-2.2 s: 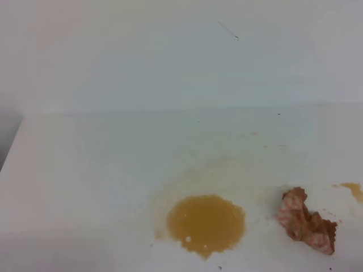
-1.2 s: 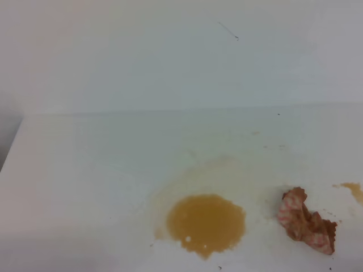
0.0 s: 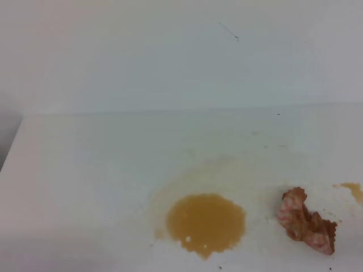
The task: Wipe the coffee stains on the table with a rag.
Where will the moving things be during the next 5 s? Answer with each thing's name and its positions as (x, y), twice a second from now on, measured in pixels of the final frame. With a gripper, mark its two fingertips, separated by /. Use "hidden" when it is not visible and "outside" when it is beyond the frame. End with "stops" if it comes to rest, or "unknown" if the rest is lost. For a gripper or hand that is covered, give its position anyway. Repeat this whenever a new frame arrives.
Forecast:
robot's right gripper: outside outside outside outside outside outside outside outside (339, 198)/(339, 198) (291, 198)/(309, 192) (274, 220)/(311, 209)

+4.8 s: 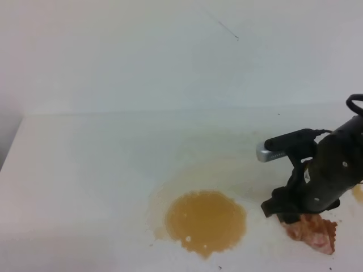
pink stained rag: (306, 223) (306, 224) (298, 228) (283, 223) (256, 216) (226, 208) (210, 188) (179, 230) (185, 214) (203, 199) (207, 208)
robot's right gripper: (274, 210)/(311, 199) (282, 227)/(302, 222) (280, 229)/(284, 228) (263, 221)/(267, 220) (228, 213)/(231, 212) (205, 207)/(208, 206) (193, 184)/(196, 183) (167, 223)/(169, 221) (176, 220)/(179, 219) (198, 194)/(201, 193) (190, 184)/(193, 182)

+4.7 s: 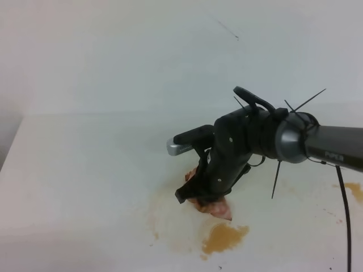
pink stained rag: (208, 196) (206, 219) (209, 240) (251, 218) (211, 238) (203, 233) (223, 204) (246, 179) (219, 197) (238, 194) (265, 202)
robot's right gripper: (198, 187)/(201, 186) (183, 205)/(185, 203) (213, 231)/(215, 230) (249, 212)/(252, 210) (204, 234)/(206, 233) (189, 229)/(191, 228) (202, 189)/(204, 188) (232, 172)/(235, 170) (211, 193)/(214, 191) (240, 190)/(243, 189) (269, 187)/(272, 186)

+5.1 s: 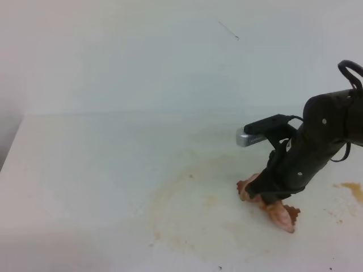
robot's right gripper: (269, 187)/(272, 186) (252, 172)/(279, 161) (286, 124)/(303, 116) (343, 111)/(343, 111) outside outside outside outside outside outside outside

